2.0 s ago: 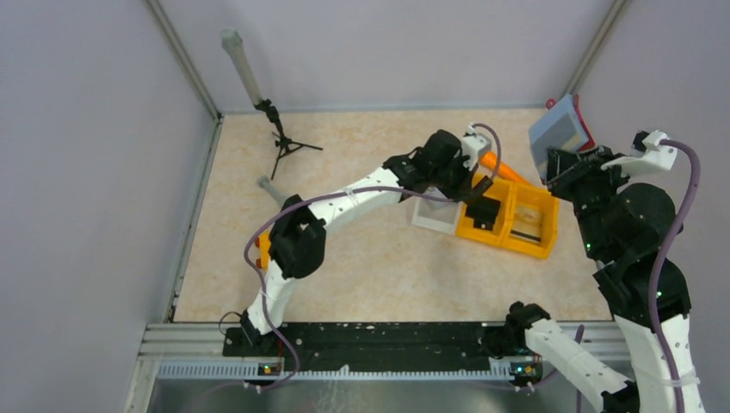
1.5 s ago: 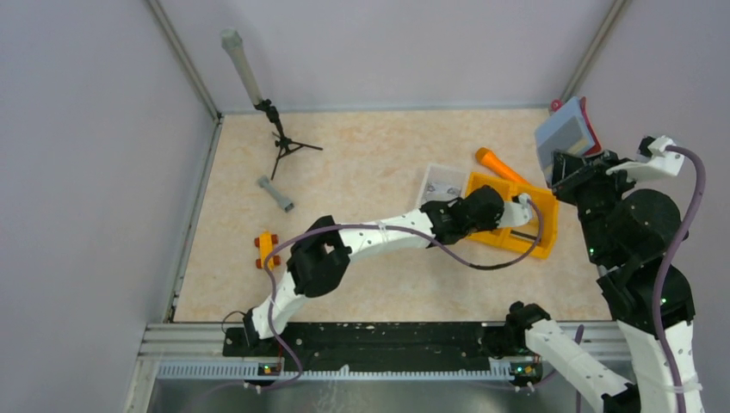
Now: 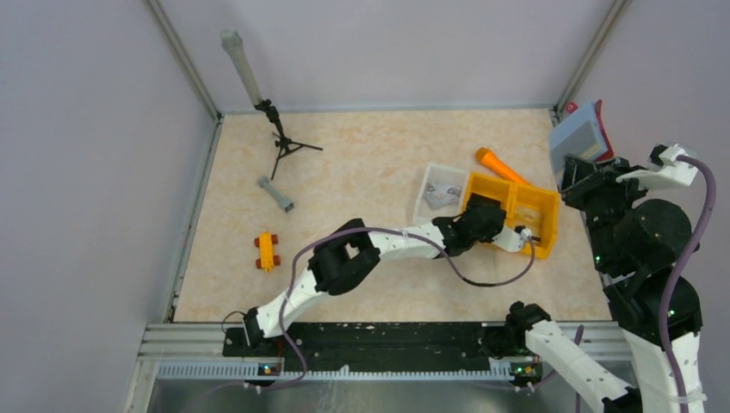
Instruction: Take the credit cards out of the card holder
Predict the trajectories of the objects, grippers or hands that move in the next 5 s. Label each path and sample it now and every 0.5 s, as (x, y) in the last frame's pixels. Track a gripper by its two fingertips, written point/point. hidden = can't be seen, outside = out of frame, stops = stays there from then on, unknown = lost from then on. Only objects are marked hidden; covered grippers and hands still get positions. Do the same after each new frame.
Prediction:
red card holder with blue sleeves: (579, 141) (575, 140) (481, 166) (418, 209) (403, 219) (394, 226) (390, 224) (389, 222) (392, 220) (412, 203) (411, 207)
second black card: hidden hidden (479, 167) (418, 209) (404, 219) (395, 226) (394, 224) (393, 222) (395, 219) (411, 203) (406, 209)
robot's left gripper: (480, 204)/(478, 218) (479, 182)/(484, 215) (373, 189)/(399, 206) (365, 215)/(377, 225) (381, 229)/(389, 234) (387, 231)/(391, 232) (388, 231)/(388, 231) (386, 228)/(386, 228) (384, 228)/(385, 228) (365, 231)/(380, 231) (371, 231)/(388, 234)
robot's right gripper: (572, 158)/(575, 159) (568, 157)/(571, 158) (486, 173)/(488, 174) (424, 211)/(425, 211) (410, 221)/(411, 221) (400, 228)/(400, 228) (399, 227)/(401, 227) (407, 223)/(409, 224) (410, 223)/(410, 223) (424, 203)/(424, 203) (419, 210)/(419, 210)

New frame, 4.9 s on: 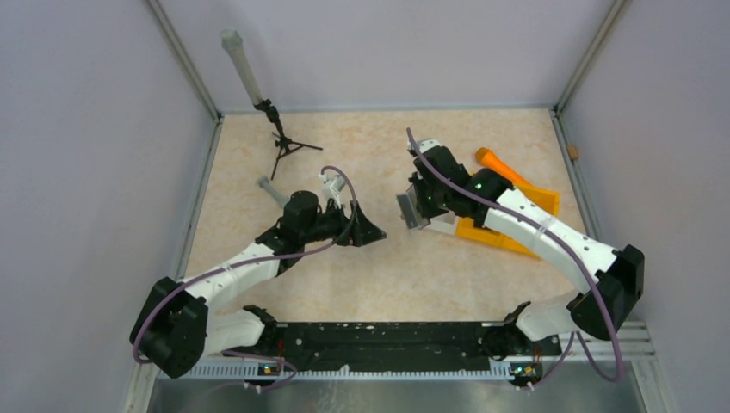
red card holder with blue sleeves: (412, 209) (409, 200) (390, 203) (377, 209) (373, 214) (373, 220) (374, 223) (375, 226) (379, 230) stops
second black card: (407, 210) (399, 204) (373, 207) (359, 214) (356, 220) (357, 225) (358, 228) (361, 230) (365, 234) stops
gold card: hidden (415, 199) (397, 202) (388, 208) (387, 212) (388, 216) (389, 219) (392, 222) (395, 226) stops
robot's left gripper: (368, 233)/(385, 235) (358, 223)/(377, 224) (351, 211)/(361, 213) (347, 201)/(355, 208) (355, 210)/(351, 219) (355, 220)/(354, 224) (356, 224)/(356, 224) (358, 227)/(358, 227) (364, 230)/(364, 230) stops
robot's right gripper: (422, 207)/(422, 207) (421, 204)/(421, 204) (406, 205)/(406, 205) (399, 208)/(399, 208) (398, 213)/(398, 213) (399, 215)/(399, 215) (398, 216)/(403, 216) (406, 218)/(415, 215) (376, 226)/(381, 223) stops

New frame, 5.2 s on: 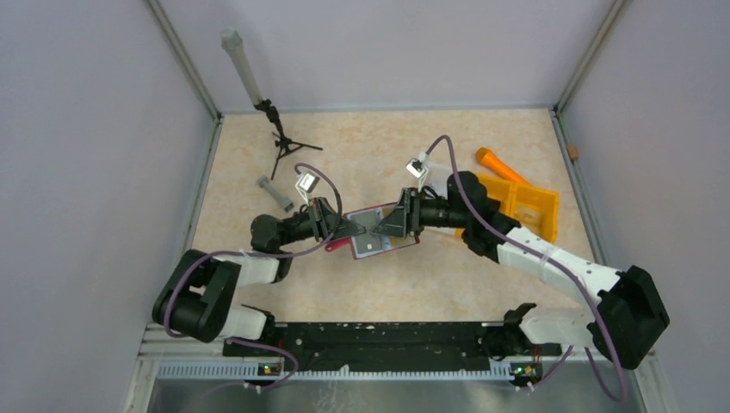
robot's right gripper: (373, 230)/(377, 228) (369, 233)/(371, 232) (371, 235)/(372, 235) (377, 235)/(377, 235) (379, 235)/(379, 235) (382, 235)/(382, 235) (388, 234)/(388, 234) (384, 240)/(385, 240) (382, 242)/(382, 242) (388, 237)/(388, 237) (382, 238)/(383, 238)

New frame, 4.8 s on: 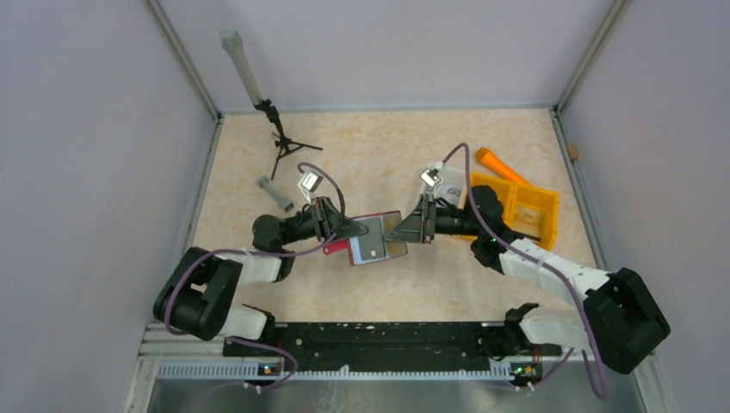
second black card: (371, 238) (372, 237) (374, 238) (377, 236) (379, 235) (380, 235) (382, 234) (384, 234) (385, 234) (390, 233) (405, 228)
robot's right gripper: (385, 236)/(386, 236) (379, 239)/(379, 239) (381, 239)/(381, 239) (384, 236)/(384, 236) (386, 235)/(386, 235) (390, 234)/(391, 234) (395, 233)/(395, 233) (396, 232)/(396, 233) (394, 233)/(394, 234) (401, 232)/(401, 232) (418, 224)/(418, 224)

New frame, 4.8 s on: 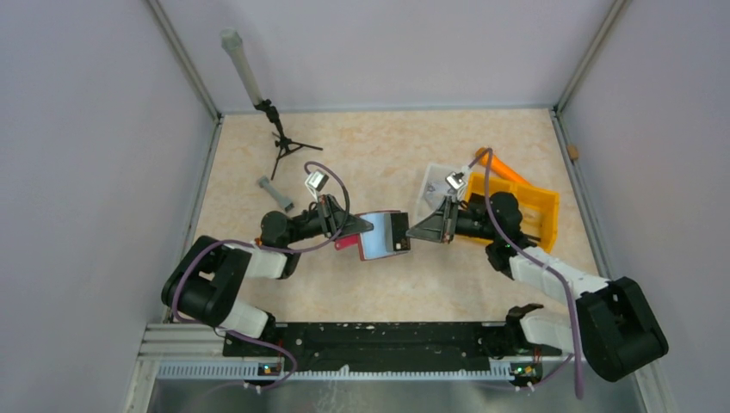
red card holder with blue sleeves: (383, 235) (381, 232) (382, 232) (380, 233) (379, 235) (378, 237) (377, 237) (377, 233) (378, 223) (384, 218) (391, 215)
second black card: (397, 232) (424, 220) (472, 197) (478, 207) (478, 209) (477, 209) (479, 210) hidden hidden hidden hidden
gold card: (400, 233) (398, 229) (398, 230) (397, 231) (396, 234) (395, 236) (395, 235) (395, 230) (395, 220) (402, 215) (408, 213)
robot's left gripper: (373, 225)/(373, 225) (373, 222)/(373, 222) (374, 221)/(374, 221) (372, 222)/(372, 222) (371, 224)/(371, 224) (369, 227)/(369, 227) (369, 228)/(369, 228) (368, 224)/(368, 224) (368, 212)/(368, 212) (373, 207)/(373, 207) (371, 205)/(371, 205)
robot's right gripper: (407, 231)/(407, 231) (433, 221)/(433, 221) (483, 201)/(483, 201) (498, 212)/(498, 212) (492, 205)/(492, 205) (490, 193)/(489, 197) (489, 178)/(490, 193) (436, 184)/(453, 189) (418, 218)/(419, 211) (412, 220)/(411, 216) (411, 212)/(405, 214)

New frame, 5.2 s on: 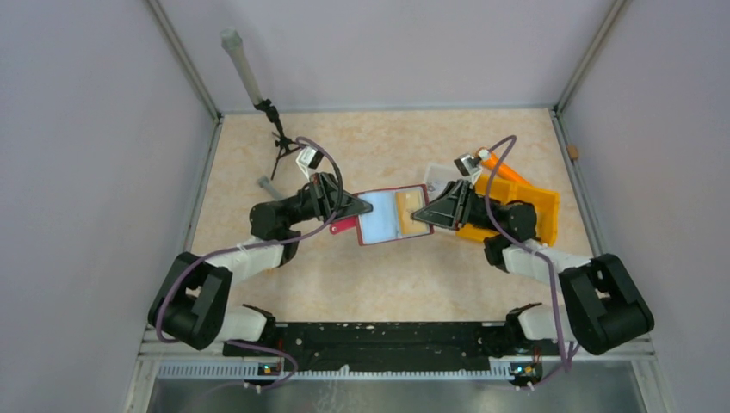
robot's left gripper: (372, 206)/(372, 206) (366, 207)/(362, 205) (348, 205)/(358, 205) (385, 226)/(388, 226) (394, 220)/(397, 219) (400, 216)/(403, 215) (403, 216)/(403, 216) (397, 217)/(397, 217) (393, 219)/(393, 219) stops

